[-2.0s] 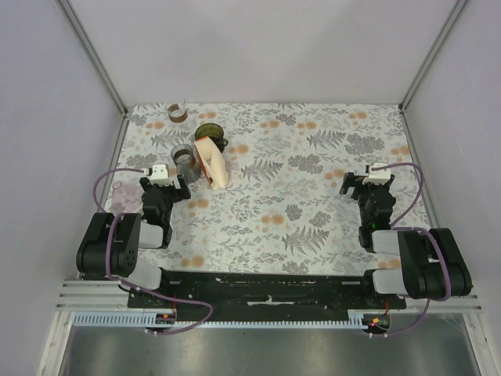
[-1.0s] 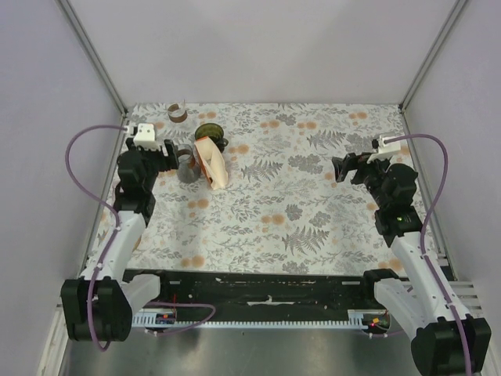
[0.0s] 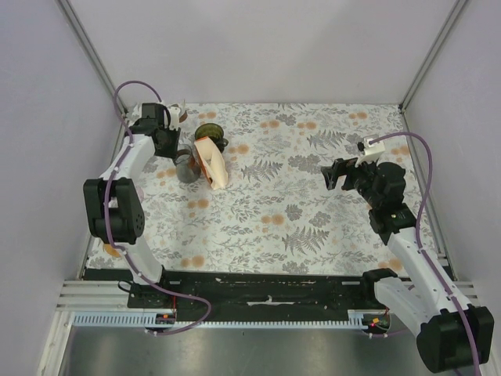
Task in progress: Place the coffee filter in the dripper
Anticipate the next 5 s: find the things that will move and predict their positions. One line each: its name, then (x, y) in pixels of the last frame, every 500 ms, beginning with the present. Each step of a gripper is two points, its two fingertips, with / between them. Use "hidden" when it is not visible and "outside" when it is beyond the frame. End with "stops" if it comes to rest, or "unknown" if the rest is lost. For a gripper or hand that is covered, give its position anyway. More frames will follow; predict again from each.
glass carafe: (186, 163) (185, 165) (248, 171) (269, 203) (272, 205) stops
wooden ring holder: (126, 236) hidden (126, 236) (126, 236) (126, 236) (126, 236) (126, 236) (126, 236) (126, 236) (125, 234) (150, 209)
robot's left gripper: (171, 155)/(176, 156) (165, 150)/(165, 150) (238, 154)/(238, 154) (267, 190)/(267, 190) (265, 187)/(272, 198) (218, 157)/(231, 169) (96, 236)/(106, 236) (105, 237)/(115, 236) (114, 236)/(120, 236) (115, 236)/(115, 236) (144, 208)/(144, 208)
robot's right gripper: (323, 168)/(347, 161) (321, 169)/(346, 162) (320, 170)/(344, 162) (320, 170)/(344, 162) (320, 170)/(344, 162) (320, 170)/(344, 162) (318, 169)/(342, 161) (317, 170)/(341, 161) (317, 170)/(340, 162) (317, 170)/(340, 162) (290, 181)/(308, 161)

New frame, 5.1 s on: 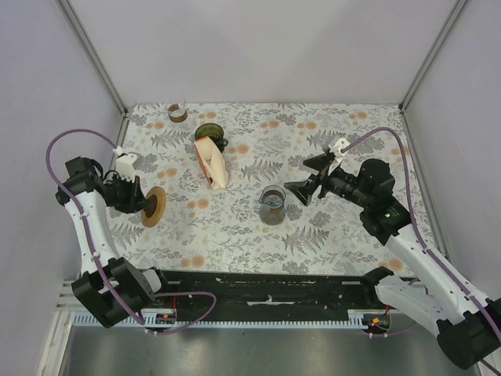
glass carafe: (272, 205) (272, 205) (272, 205) (272, 205) (274, 208) (279, 214) stops
wooden ring holder: (153, 206) (204, 173) (216, 171) (227, 169) (252, 171) (271, 188) (277, 195) (281, 202) stops
robot's left gripper: (148, 204)/(148, 204) (203, 169)/(203, 169) (218, 170)/(218, 170) (210, 164)/(217, 170) (178, 154)/(195, 161) (170, 160)/(187, 168) (170, 162)/(187, 169) (170, 162)/(187, 169) (170, 162)/(187, 169) (139, 170)/(160, 176) (109, 184)/(117, 184)
robot's right gripper: (285, 183)/(302, 162) (229, 189)/(239, 155) (216, 169)/(226, 143) (216, 162)/(223, 146) (270, 173)/(277, 163) (280, 187)/(287, 177) (285, 194)/(291, 184) (286, 198)/(292, 189) (285, 202)/(294, 188) (280, 195)/(294, 173) (280, 183)/(297, 161)

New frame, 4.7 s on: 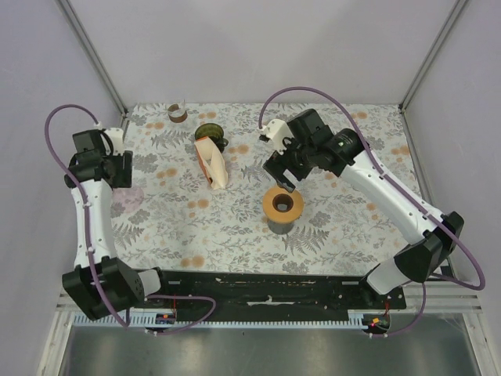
clear pink dripper cone: (127, 197) (127, 196) (127, 194) (130, 175) (182, 149) (221, 161) (226, 176) (228, 179) (275, 169) (285, 189) (284, 195)
robot's left gripper: (106, 180)/(127, 181) (108, 185)/(115, 185) (114, 184)/(117, 184) (117, 172)/(117, 172) (157, 133)/(157, 133) (199, 150)/(199, 150) (207, 165)/(207, 165) (191, 147)/(202, 159) (174, 138)/(191, 147) (235, 162)/(247, 178) (260, 174)/(272, 188)
robot's right gripper: (280, 184)/(296, 162) (281, 184)/(298, 163) (282, 184)/(299, 162) (281, 182)/(298, 159) (260, 187)/(274, 157) (244, 170)/(262, 137) (232, 165)/(241, 143) (238, 164)/(238, 164) (291, 150)/(291, 150) (301, 185)/(301, 185) (298, 193)/(298, 193)

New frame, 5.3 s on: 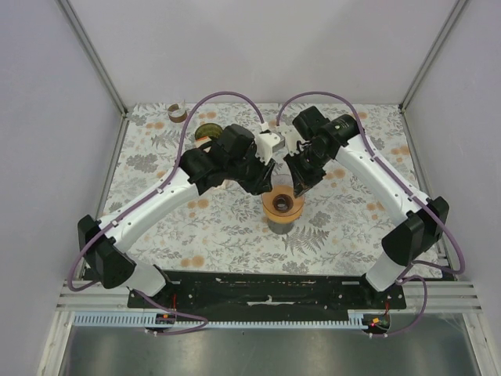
robot's left gripper: (268, 186)/(271, 189) (274, 187)/(274, 187) (277, 186)/(277, 186) (278, 186)/(278, 186) (278, 185)/(278, 185) (276, 182)/(276, 182) (273, 190)/(276, 193) (271, 180)/(278, 189) (271, 181)/(278, 189) (273, 187)/(277, 192) (274, 188)/(275, 189)
robot's right gripper: (297, 195)/(297, 195) (301, 197)/(301, 197) (303, 198)/(303, 198) (302, 198)/(302, 198) (301, 196)/(301, 196) (293, 196)/(296, 194) (284, 195)/(294, 190) (290, 192)/(309, 180) (292, 222)/(295, 200) (286, 219)/(285, 210) (283, 216)/(283, 216)

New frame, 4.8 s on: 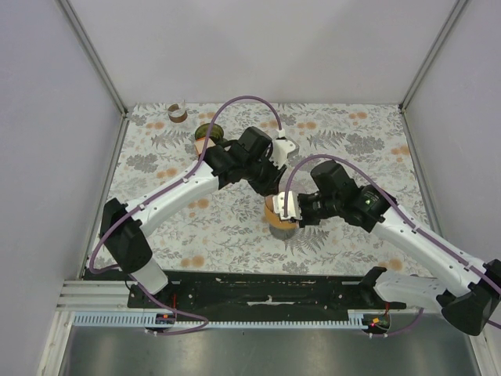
glass carafe: (283, 221) (280, 216) (278, 211) stops
wooden ring holder: (283, 210) (281, 205) (278, 200) stops
clear pink dripper cone: (284, 202) (282, 198) (280, 193) stops
robot's left gripper: (274, 190)/(276, 192) (272, 183)/(273, 184) (274, 179)/(275, 180) (273, 177)/(274, 178) (267, 174)/(273, 180) (261, 157)/(273, 168) (178, 125)/(197, 131) (183, 147)/(192, 150) (220, 169)/(227, 173) (217, 166)/(225, 170) (218, 165)/(223, 167)
robot's right gripper: (286, 218)/(286, 217) (280, 210)/(280, 210) (278, 208)/(278, 207) (279, 206)/(279, 205) (282, 208)/(282, 205) (283, 220)/(280, 196) (281, 186)/(296, 155) (306, 172)/(333, 157) (306, 169)/(334, 154) stops

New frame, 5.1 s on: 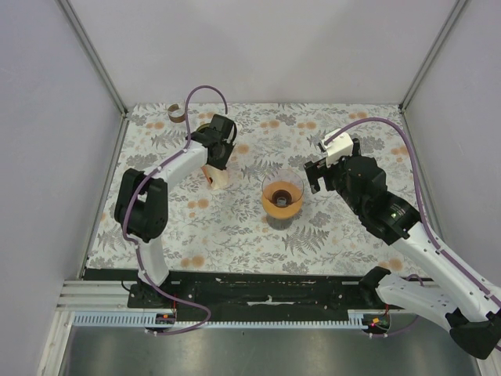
white paper coffee filter: (214, 163) (214, 163) (215, 161) (216, 147) (223, 166) (223, 185) (229, 200) (231, 203) stops
robot's left gripper: (217, 165)/(220, 166) (215, 163)/(215, 163) (211, 154)/(211, 154) (213, 144)/(213, 144) (213, 169)/(213, 169) (211, 190)/(211, 190) (208, 180)/(213, 204) (213, 187)/(214, 191) (215, 192)/(216, 197) (217, 188)/(217, 188) (219, 192)/(219, 192)
robot's right gripper: (309, 168)/(337, 153) (310, 168)/(338, 153) (309, 168)/(337, 153) (301, 176)/(326, 155) (261, 176)/(273, 143) (227, 198)/(224, 174) (232, 199)/(232, 199) stops

